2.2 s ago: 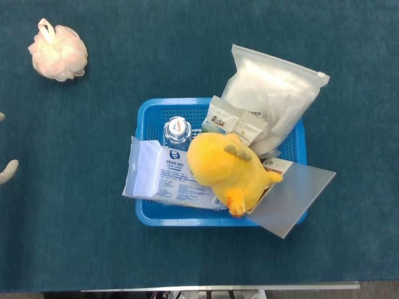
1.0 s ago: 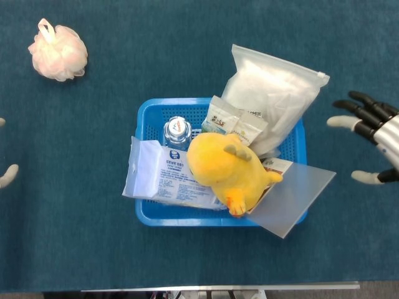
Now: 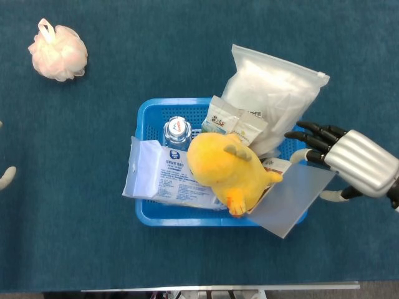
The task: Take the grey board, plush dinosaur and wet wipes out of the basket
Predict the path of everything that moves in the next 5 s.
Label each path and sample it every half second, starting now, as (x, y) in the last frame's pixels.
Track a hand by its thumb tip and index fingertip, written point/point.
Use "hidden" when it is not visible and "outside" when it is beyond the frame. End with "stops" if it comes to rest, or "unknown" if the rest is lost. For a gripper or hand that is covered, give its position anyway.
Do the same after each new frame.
translucent grey board: (286, 193) (285, 192) (284, 189) (284, 184) (286, 176) (293, 166) (310, 153) (336, 144) (368, 158) (375, 165) (369, 154)
yellow plush dinosaur: (229, 170) (229, 170) (228, 169) (225, 165) (223, 161) (225, 155) (235, 166) (247, 185) stops
zip bag with white cloth: (268, 100) (268, 100) (268, 99) (267, 99) (262, 97) (259, 92) (257, 91) (256, 94) stops
left robot hand: (13, 169)/(0, 124) (14, 169)/(1, 124) (14, 169)/(0, 125) (14, 169)/(1, 124) (16, 168)/(3, 122) (18, 166)/(5, 120) (20, 164)/(7, 119) (22, 163)/(9, 118) (24, 163)/(12, 118) (26, 164)/(15, 118) (27, 164)/(16, 118)
right robot hand: (322, 194)/(292, 160) (314, 183)/(301, 167) (311, 175)/(310, 172) (313, 169)/(311, 166) (317, 155)/(315, 149) (327, 142)/(325, 137) (349, 139)/(347, 134) (372, 140)/(369, 134) outside outside (392, 176)/(390, 94)

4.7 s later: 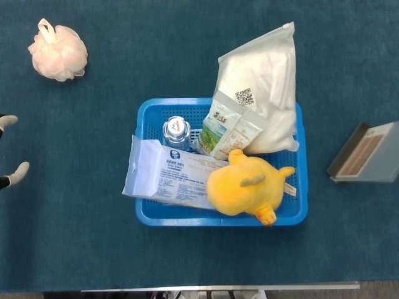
yellow plush dinosaur: (247, 186) (247, 186) (247, 186) (247, 186) (247, 186) (247, 186) (249, 187) (250, 185) (257, 166) (290, 134) (347, 105)
right robot hand: outside (392, 176)/(390, 94) (330, 189)/(300, 121) (298, 198)/(255, 143) (280, 205)/(236, 156) (266, 206)/(221, 162) (259, 204)/(222, 169) (257, 192)/(230, 162) (269, 173)/(245, 136) (308, 153)/(288, 107) (360, 138)/(355, 85)

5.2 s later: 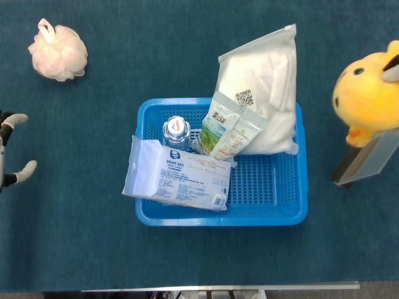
yellow plush dinosaur: (372, 95) (367, 96) (333, 91) (313, 86) stops
left robot hand: (34, 163)/(26, 117) (36, 165)/(28, 119) (37, 165)/(29, 119) (51, 165)/(44, 117) (79, 166)/(78, 111) (104, 178)/(108, 117) (114, 183)/(121, 122) (116, 184)/(124, 124) (122, 191)/(133, 130) (132, 200)/(150, 137) (143, 203)/(166, 142)
right robot hand: (380, 132)/(384, 77) (387, 122)/(388, 67) (381, 117)/(386, 53) (376, 128)/(382, 57) (372, 123)/(379, 55) (372, 115)/(380, 45) (380, 115)/(384, 48) (394, 123)/(395, 58) outside outside outside

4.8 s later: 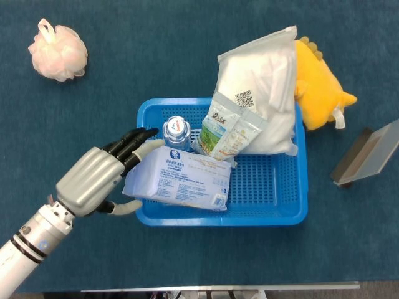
pale blue wet wipes pack: (178, 176) (179, 176) (183, 176) (185, 180) (183, 180) (175, 173) (156, 155) (118, 134) (102, 144) (82, 185) (83, 190)
green and white snack pouch: (228, 129) (228, 129) (228, 129) (228, 129) (228, 128) (225, 124) (223, 122) (228, 131) stops
clear water bottle: (176, 135) (176, 135) (176, 135) (176, 135) (176, 135) (176, 134) (176, 130) (176, 123) (173, 136) (173, 139) (173, 139)
left robot hand: (140, 203)/(163, 142) (147, 202)/(172, 143) (156, 199)/(179, 152) (160, 203)/(175, 168) (158, 201)/(171, 170) (148, 189)/(155, 162) (121, 171)/(122, 147) (68, 143)/(56, 140) (44, 137)/(35, 142) (46, 130)/(39, 138) (45, 131)/(37, 139)

